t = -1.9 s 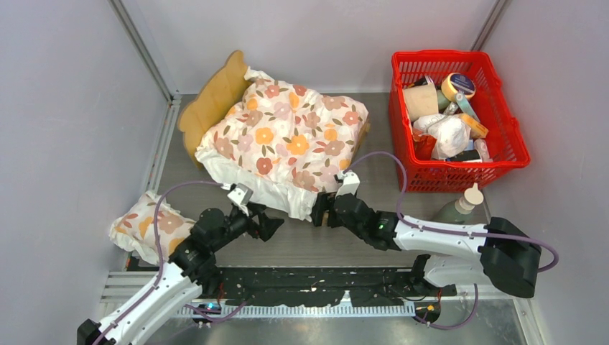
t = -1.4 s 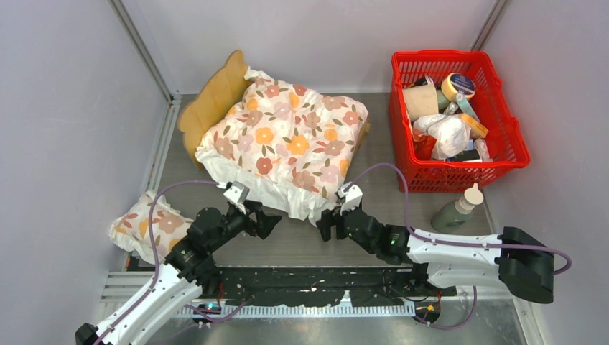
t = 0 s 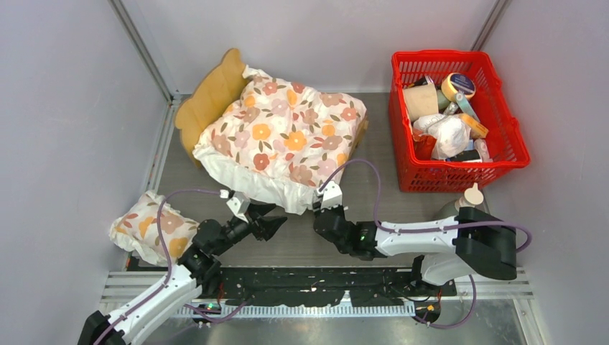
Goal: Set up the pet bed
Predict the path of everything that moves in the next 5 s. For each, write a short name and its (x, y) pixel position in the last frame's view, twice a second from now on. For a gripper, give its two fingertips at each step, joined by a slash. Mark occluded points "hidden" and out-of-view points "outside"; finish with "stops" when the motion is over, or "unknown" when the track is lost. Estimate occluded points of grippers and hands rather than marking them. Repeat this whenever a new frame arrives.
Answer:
robot's left gripper: (277, 206)/(286, 216) (263, 197)/(275, 208) (276, 208)/(286, 216) (287, 209)/(298, 217) (299, 190)/(313, 201) (304, 184)/(315, 192) (307, 200)/(307, 200) (310, 223)/(310, 223) (308, 223)/(308, 223) (309, 227)/(309, 227) (310, 229)/(310, 229)
robot's right gripper: (318, 211)/(325, 208) (320, 206)/(328, 203) (317, 197)/(325, 195) (315, 196)/(324, 194) (315, 195)/(324, 194) (316, 196)/(324, 194) (318, 196)/(327, 195) (317, 199)/(326, 197) (319, 198)/(332, 195) (331, 211)/(342, 208) (322, 214)/(333, 209)

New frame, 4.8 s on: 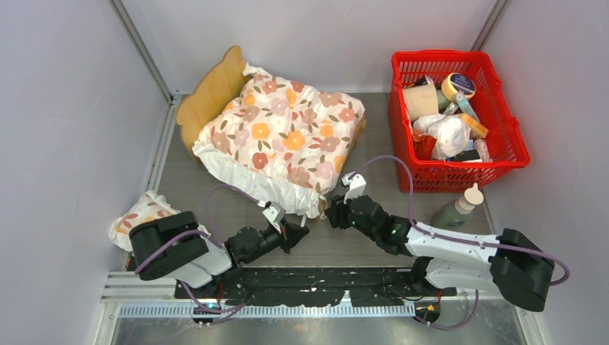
robot's left gripper: (310, 228)/(310, 228) (310, 228)/(310, 228) (310, 230)/(310, 230) (310, 231)/(310, 231) (310, 231)/(310, 231) (311, 233)/(311, 233) (312, 233)/(312, 233) (312, 232)/(312, 232) (309, 225)/(309, 225) (300, 213)/(301, 213) (302, 208)/(302, 208)
robot's right gripper: (326, 211)/(337, 207) (324, 213)/(325, 213) (314, 200)/(314, 200) (277, 207)/(277, 206) (305, 193)/(305, 193) (301, 211)/(301, 210) (296, 218)/(296, 218) (291, 217)/(298, 214) (316, 214)/(327, 209) (314, 236)/(323, 227) (281, 237)/(293, 226)

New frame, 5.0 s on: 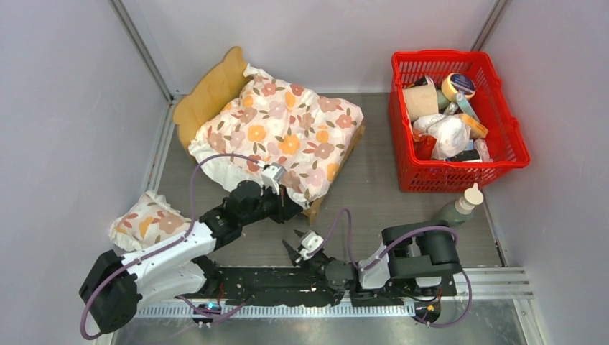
robot's left gripper: (302, 208)/(302, 208) (301, 209)/(301, 209) (298, 207)/(298, 207) (297, 208)/(297, 208) (297, 209)/(297, 209) (295, 212)/(295, 212) (293, 217)/(293, 217) (289, 233)/(289, 233) stops
robot's right gripper: (283, 239)/(294, 229) (283, 222)/(300, 214) (300, 224)/(300, 224) (288, 227)/(299, 222) (287, 213)/(295, 211) (294, 221)/(294, 221) (304, 232)/(304, 232) (303, 226)/(303, 225) (298, 231)/(299, 231) (299, 229)/(299, 229) (302, 222)/(302, 222)

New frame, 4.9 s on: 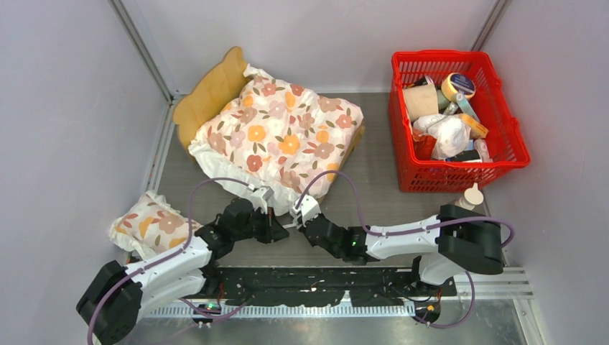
robot's left gripper: (288, 233)/(288, 233) (289, 232)/(289, 232) (289, 232)/(289, 232) (288, 224)/(288, 224) (294, 222)/(295, 222) (284, 228)/(287, 228) (274, 223)/(279, 223) (280, 213)/(287, 215) (280, 216)/(287, 214) (282, 215)/(288, 212) (285, 214)/(290, 211)

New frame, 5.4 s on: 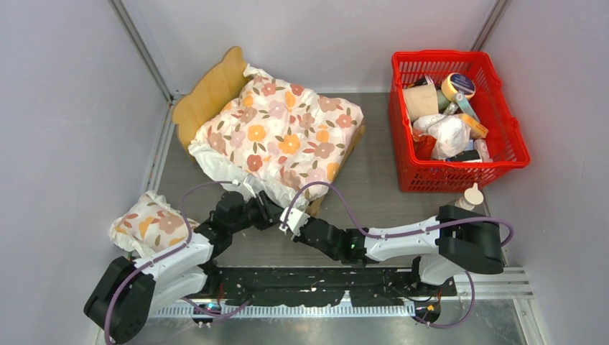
robot's right gripper: (298, 222)/(298, 221) (297, 222)/(298, 222) (297, 223)/(298, 220) (302, 240)/(305, 223) (291, 241)/(287, 229) (291, 222)/(291, 221) (300, 217)/(300, 217) (305, 220)/(308, 215) (301, 235)/(311, 225) (291, 235)/(303, 227) (311, 227)/(312, 227)

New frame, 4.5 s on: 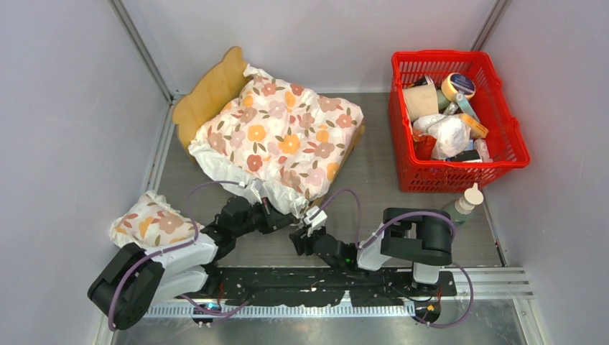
robot's left gripper: (292, 220)/(292, 220) (286, 215)/(286, 215) (276, 215)/(277, 215) (293, 219)/(300, 224) (301, 221)/(310, 228) (307, 215)/(316, 222) (303, 220)/(304, 220) (295, 218)/(295, 218) (300, 219)/(300, 219) (300, 219)/(300, 219) (296, 214)/(297, 214)
robot's right gripper: (290, 234)/(302, 226) (314, 225)/(314, 225) (323, 221)/(323, 221) (320, 221)/(321, 221) (320, 222)/(320, 222) (320, 223)/(321, 223) (329, 217)/(329, 217) (325, 211)/(332, 207) (319, 236)/(330, 228) (314, 233)/(315, 232) (324, 214)/(324, 214)

